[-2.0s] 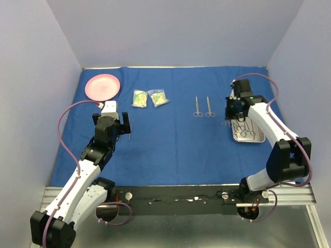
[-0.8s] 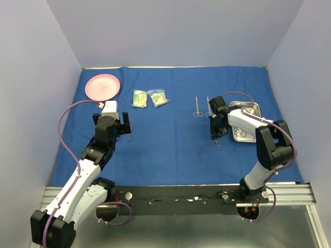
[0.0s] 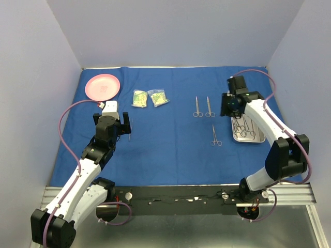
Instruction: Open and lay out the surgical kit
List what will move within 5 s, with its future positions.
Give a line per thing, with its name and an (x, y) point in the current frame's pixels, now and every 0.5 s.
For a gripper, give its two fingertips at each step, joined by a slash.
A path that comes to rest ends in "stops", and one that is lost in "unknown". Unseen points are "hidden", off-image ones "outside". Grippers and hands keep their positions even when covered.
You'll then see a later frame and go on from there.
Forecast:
small steel forceps: (237, 122) (237, 122) (237, 122) (237, 122) (239, 120) (232, 115) (204, 132) (198, 138) stops
robot's right gripper: (222, 115)/(230, 115) (242, 117)/(247, 119) (237, 121)/(240, 122) (235, 123)/(236, 123) (238, 122)/(238, 122) (238, 116)/(238, 116) (200, 134)/(200, 134) (198, 141)/(198, 141) (198, 141)/(198, 141) (199, 139)/(199, 139) (195, 136)/(201, 136)

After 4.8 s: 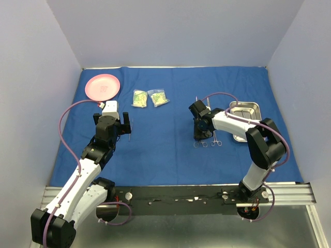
large steel forceps: hidden hidden (247, 126) (247, 125) (247, 125) (240, 123) (222, 120) (208, 118) (181, 128) (175, 134) (174, 135)
robot's right gripper: (196, 138)/(200, 139) (203, 111)/(212, 112) (242, 121)/(249, 124) (248, 126)/(251, 127) (245, 125)/(248, 126) (247, 124)/(247, 124) (245, 111)/(245, 111) (192, 122)/(192, 122) (173, 131)/(173, 131) (173, 136)/(173, 136) (172, 137)/(172, 137)

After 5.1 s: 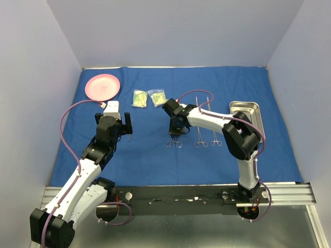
large steel forceps: hidden hidden hidden (237, 127) (237, 127) (237, 127) (238, 127) (238, 126) (239, 125) (236, 121) (233, 117)
robot's right gripper: (172, 136)/(172, 136) (172, 138)/(173, 138) (168, 130)/(175, 130) (210, 115)/(218, 116) (245, 123)/(249, 124) (236, 128)/(238, 128) (235, 127)/(237, 128) (238, 127)/(239, 128) (237, 127)/(238, 127) (238, 126)/(238, 126) (246, 119)/(246, 119)

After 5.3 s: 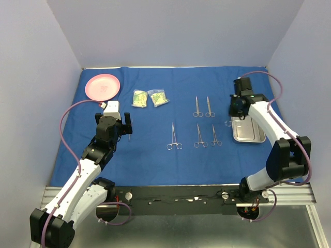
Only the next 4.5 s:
large steel forceps: (232, 114) (196, 123) (157, 136) stops
robot's left gripper: (110, 120)/(128, 120) (108, 121)/(126, 120) (105, 122)/(124, 120) (106, 122)/(125, 121) (106, 122)/(125, 121) (106, 122)/(125, 121) (94, 119)/(114, 114) (71, 114)/(91, 104) (29, 127)/(52, 110) (29, 126)/(53, 109)
robot's right gripper: (232, 115)/(232, 115) (174, 126)/(174, 126) (156, 139)/(156, 139) (157, 141)/(157, 141) (156, 140)/(156, 140) (147, 132)/(156, 133) (182, 99)/(196, 102) (265, 93)/(284, 105) (296, 94)/(320, 108) (297, 103)/(321, 117)

